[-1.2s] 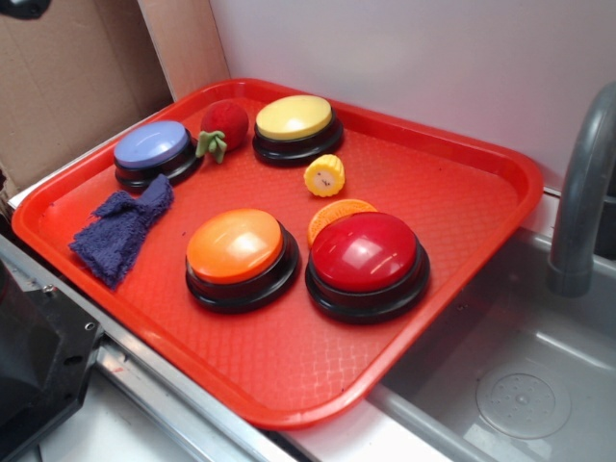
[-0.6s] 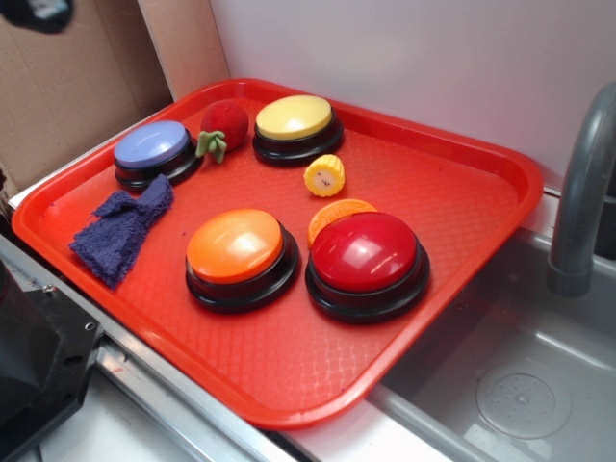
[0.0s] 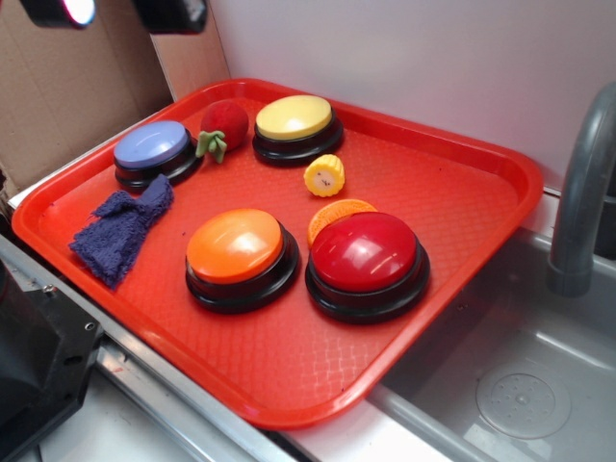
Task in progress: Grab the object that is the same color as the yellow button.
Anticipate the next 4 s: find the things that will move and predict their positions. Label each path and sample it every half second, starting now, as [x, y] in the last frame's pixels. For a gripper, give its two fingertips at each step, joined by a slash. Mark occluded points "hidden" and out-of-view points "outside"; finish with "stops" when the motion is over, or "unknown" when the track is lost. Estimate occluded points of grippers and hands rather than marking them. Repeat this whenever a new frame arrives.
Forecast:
yellow toy corn: [324, 176] [324, 176] [324, 176] [329, 176] [330, 177] [323, 178] [301, 143] [251, 83] [220, 46]
robot's right gripper: [88, 32]/[176, 35] [178, 71]/[261, 62] [236, 130]/[311, 123] [275, 169]/[345, 165] [298, 182]/[366, 172] [304, 190]/[358, 184] [282, 158]/[336, 159] [243, 97]/[296, 106] [199, 59]/[241, 69]

